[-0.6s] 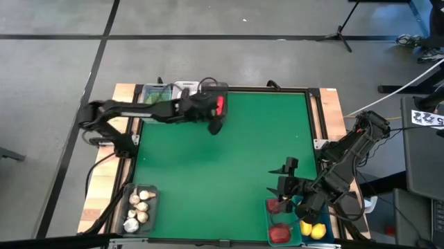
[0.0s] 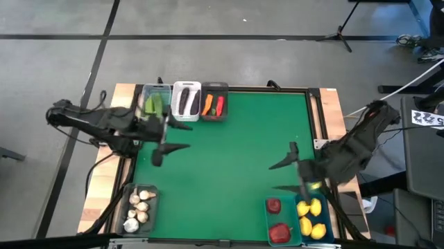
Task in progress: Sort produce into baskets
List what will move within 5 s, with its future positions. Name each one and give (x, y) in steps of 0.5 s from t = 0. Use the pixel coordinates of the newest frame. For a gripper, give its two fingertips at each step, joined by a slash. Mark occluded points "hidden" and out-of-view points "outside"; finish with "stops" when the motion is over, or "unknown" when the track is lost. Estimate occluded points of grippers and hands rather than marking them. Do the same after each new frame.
robot's left gripper: (195, 129)/(193, 144) (176, 150)/(171, 166) (165, 151)/(158, 166) (164, 149)/(158, 162) (166, 150)/(160, 161) (166, 149)/(161, 160) (167, 161)/(160, 172) (170, 164)/(165, 175) (163, 174)/(154, 184) (171, 157)/(166, 169) (174, 150)/(170, 162)
robot's right gripper: (271, 187)/(268, 169) (290, 162)/(283, 145) (299, 157)/(292, 142) (297, 155)/(291, 142) (297, 154)/(291, 142) (292, 156)/(286, 145) (286, 163)/(282, 151) (286, 167)/(281, 154) (285, 167)/(281, 154) (283, 163)/(281, 149) (280, 151)/(280, 138)

